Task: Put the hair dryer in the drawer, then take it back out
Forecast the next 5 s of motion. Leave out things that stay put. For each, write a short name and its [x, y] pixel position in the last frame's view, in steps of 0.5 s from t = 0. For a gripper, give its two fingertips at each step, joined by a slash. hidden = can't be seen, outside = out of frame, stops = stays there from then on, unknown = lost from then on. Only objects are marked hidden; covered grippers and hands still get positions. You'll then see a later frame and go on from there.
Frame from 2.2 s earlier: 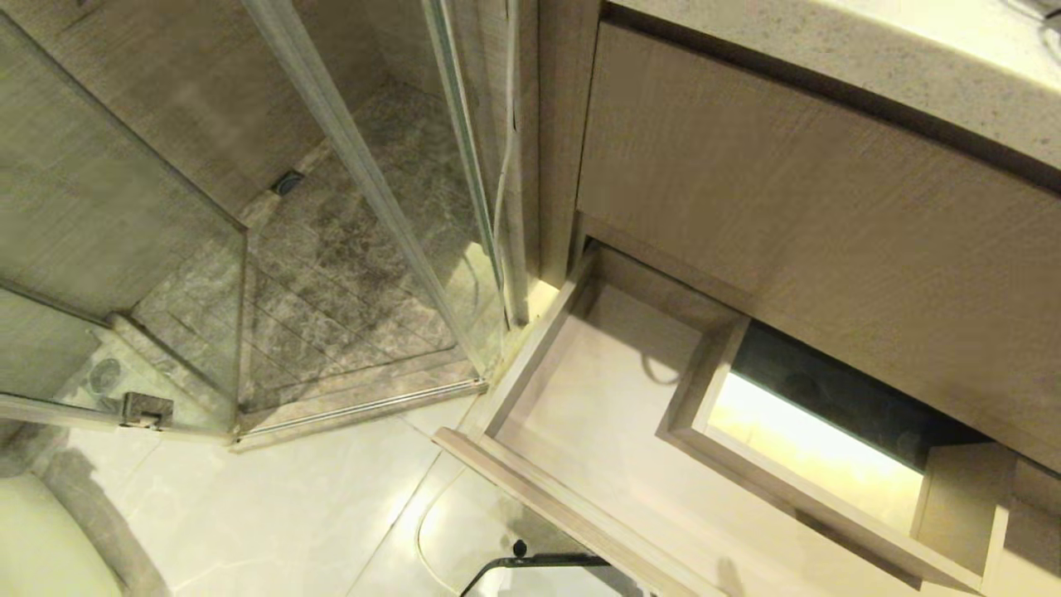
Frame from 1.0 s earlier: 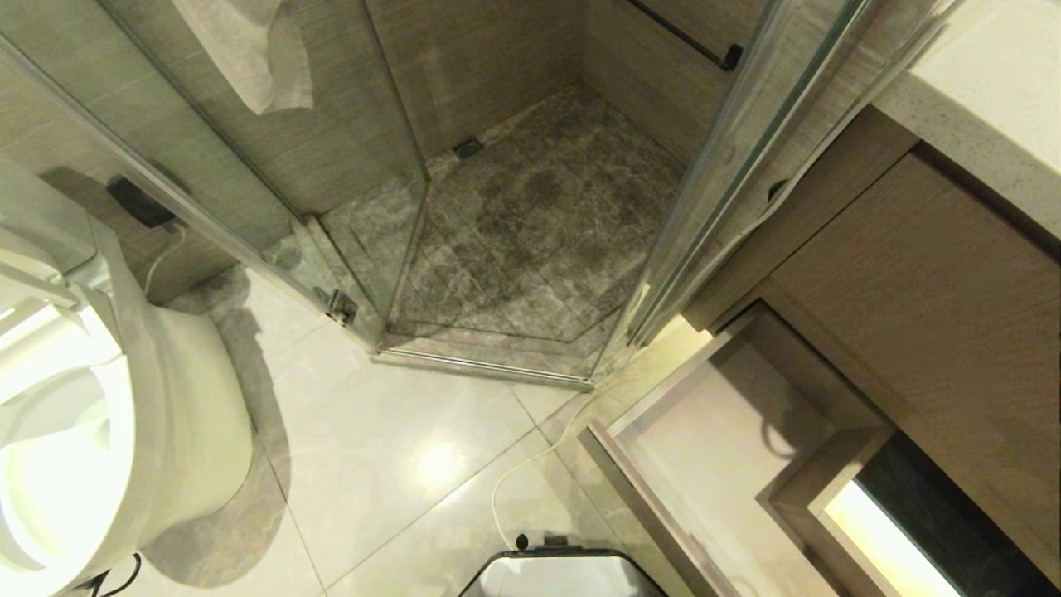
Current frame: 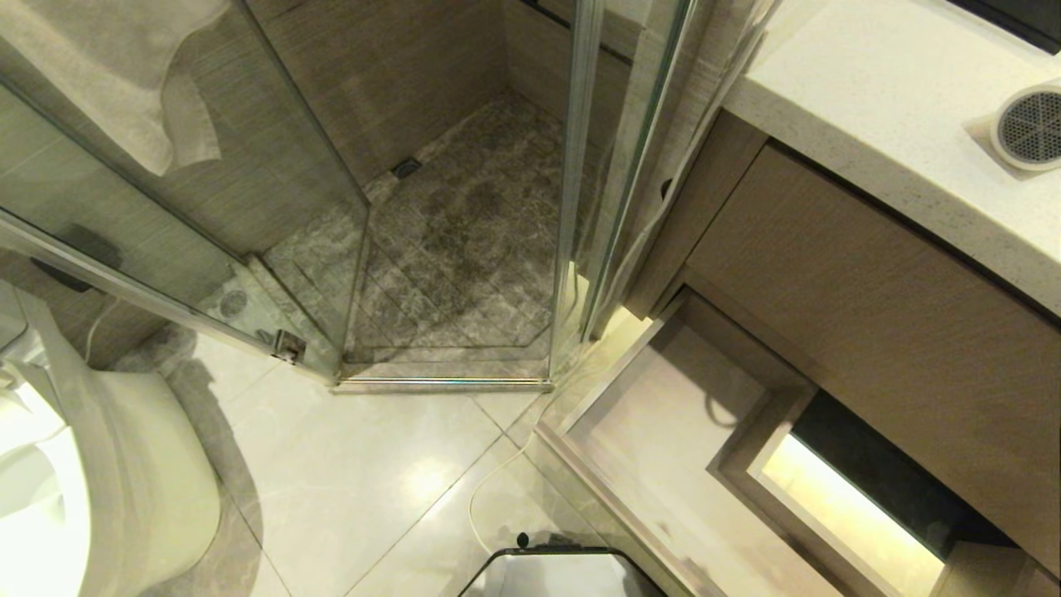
white hair dryer: [1039, 133] [1025, 150] [1005, 184] [990, 196] [978, 207] [978, 207] [978, 207] [1000, 265] [1020, 315] stops
wooden drawer: [763, 484] [760, 485] [754, 488] [752, 488] [749, 489] [749, 489] [749, 489] [752, 513] [754, 534] stops

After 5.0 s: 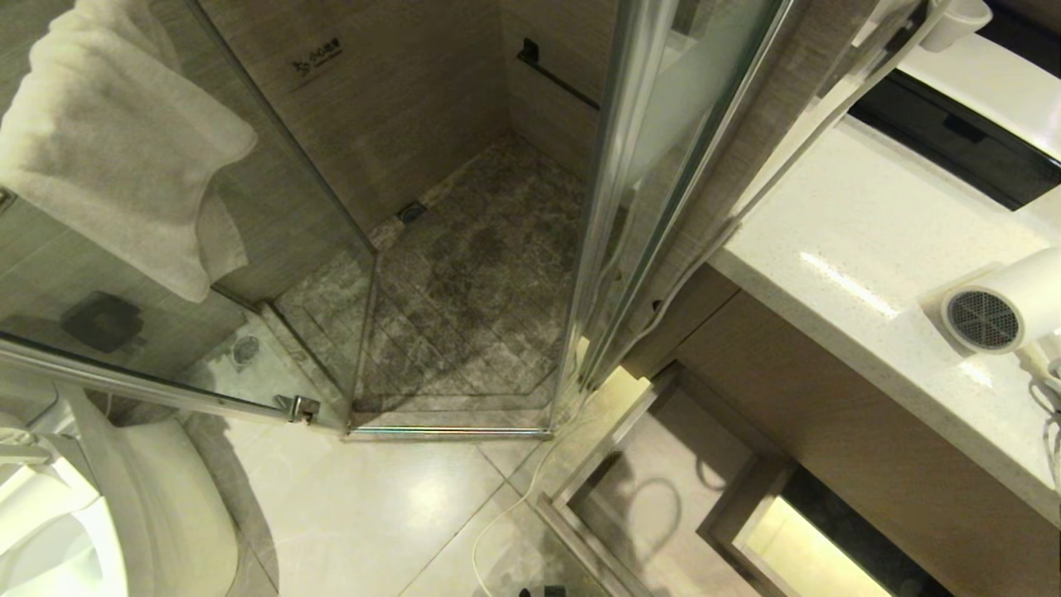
robot's right gripper: outside outside [1054, 360]/outside outside outside outside [1043, 390]/outside [1008, 381]/outside [1022, 370]/[1059, 347] [1038, 364]/outside outside

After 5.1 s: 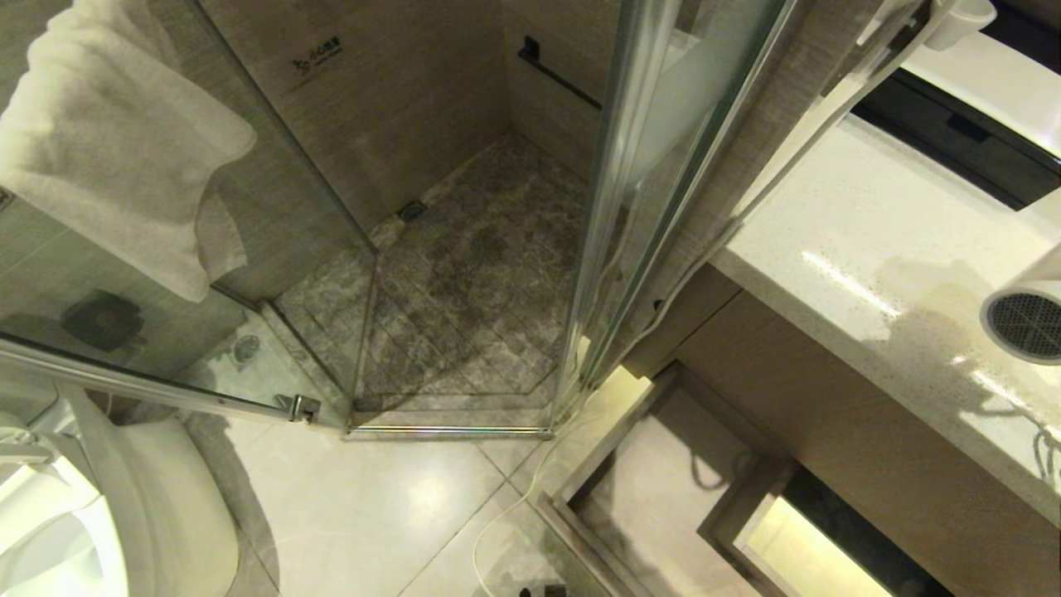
white hair dryer: [1038, 315] [1044, 340] [1049, 371] [1050, 399] [1051, 422] [1049, 431] [1049, 441] [1049, 451] [1049, 469] [1048, 493] [1048, 515]
wooden drawer: [754, 536] [754, 517] [754, 493] [764, 474] [773, 458] [777, 447] [783, 443] [790, 440] [797, 435] [806, 431] [811, 437]

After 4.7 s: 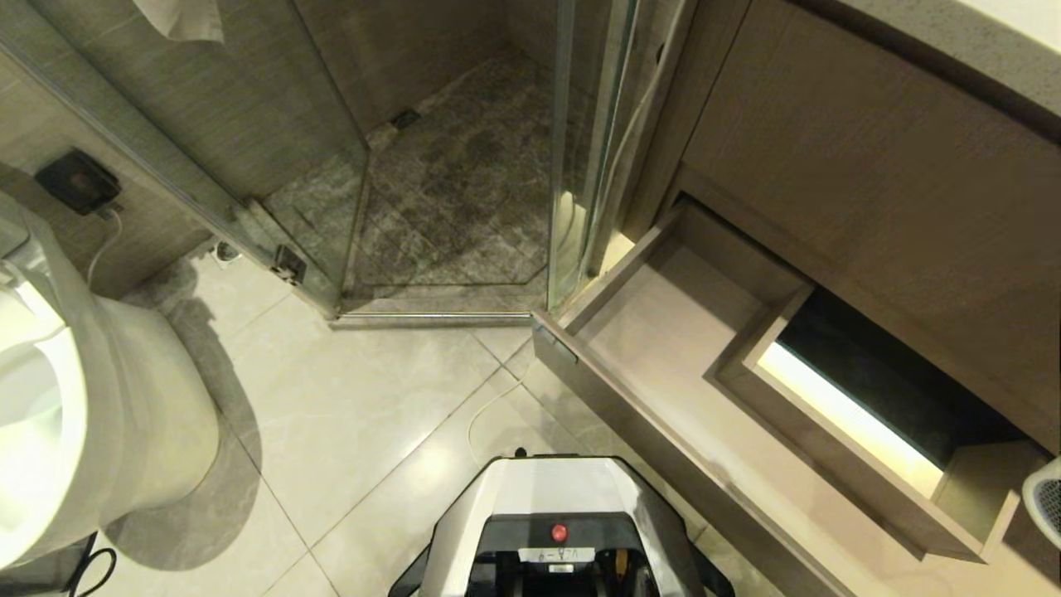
white hair dryer: [1048, 501] [1048, 522] [1046, 534] [1043, 539] [1041, 540] [1041, 542] [1040, 494] [1038, 433] [1038, 416] [1038, 402] [1035, 382]
wooden drawer: [809, 429] [811, 441] [814, 454] [816, 459] [784, 441] [719, 415] [695, 407] [682, 403] [657, 401] [630, 398] [578, 400]

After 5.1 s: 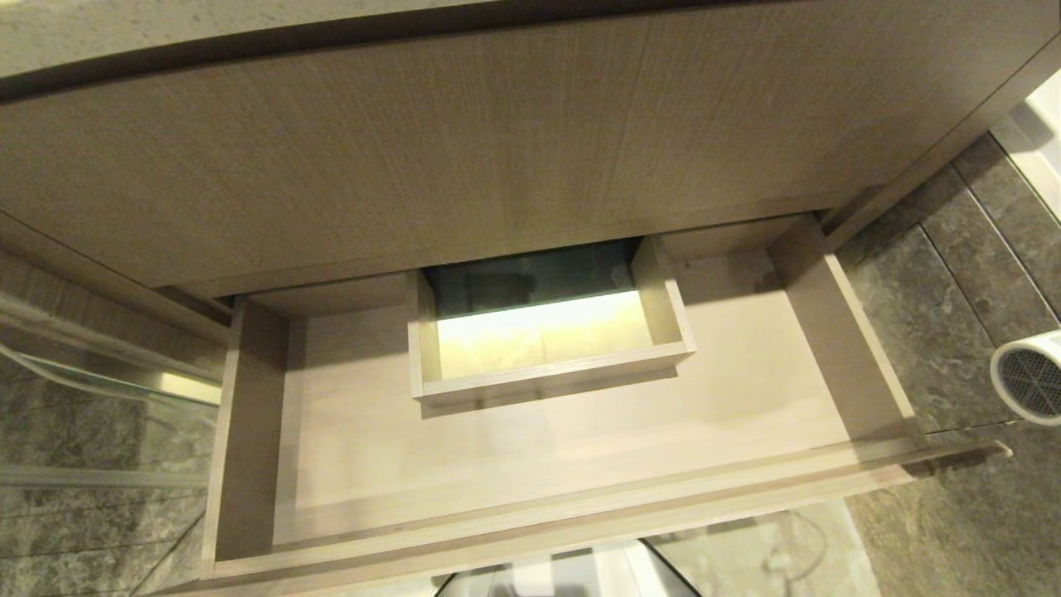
white hair dryer: [1034, 376] [1017, 358] [954, 299] [882, 278] [823, 284] [778, 297] [754, 305] stops
robot's right gripper: outside [1024, 404]/outside [926, 331]/[955, 321] [861, 300]/[885, 291] [806, 301]/[827, 292] [768, 326]/[786, 318] [752, 319]/[785, 304] [802, 287]/[844, 276] [927, 389]/[930, 389] [973, 546]/[975, 545] [937, 530]/[939, 529]

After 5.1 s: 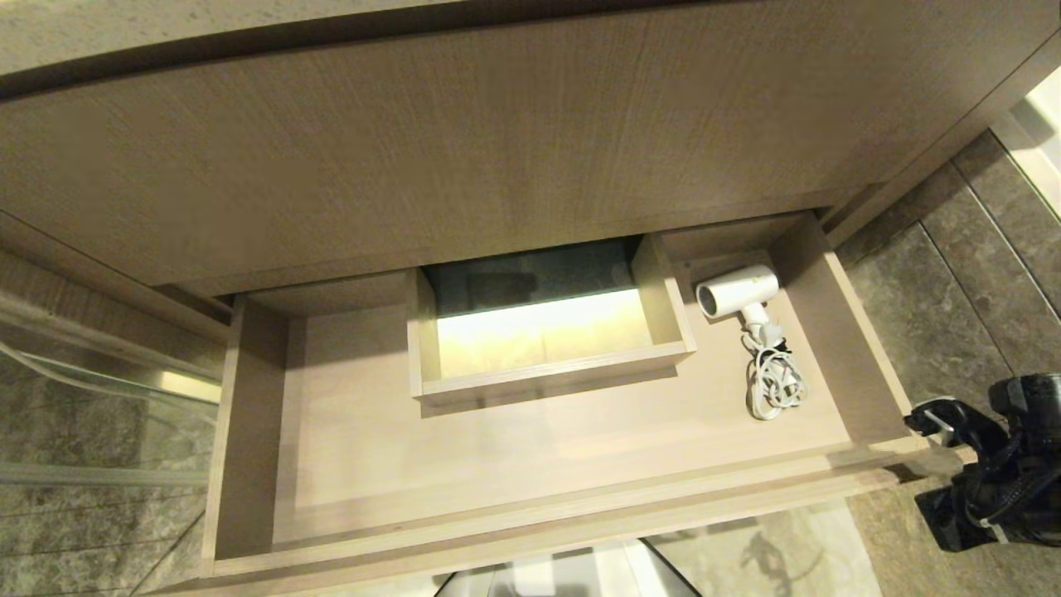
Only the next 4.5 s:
white hair dryer: [748, 307] [745, 298] [720, 243] [710, 216] [705, 197] [705, 198] [710, 209] hidden hidden hidden
wooden drawer: [562, 401] [560, 394] [550, 338] [544, 312] [539, 294] [539, 294] [541, 305] [539, 296] [535, 278] [531, 261]
robot's right gripper: [928, 520]/[930, 519] [925, 477]/[927, 477] [929, 328]/[932, 328] [940, 352]/[942, 352] [960, 407]/[963, 407] [906, 353]/[908, 353] [876, 327]/[878, 327] [881, 272]/[883, 272] [899, 272]/[901, 272] [977, 328]/[980, 328]

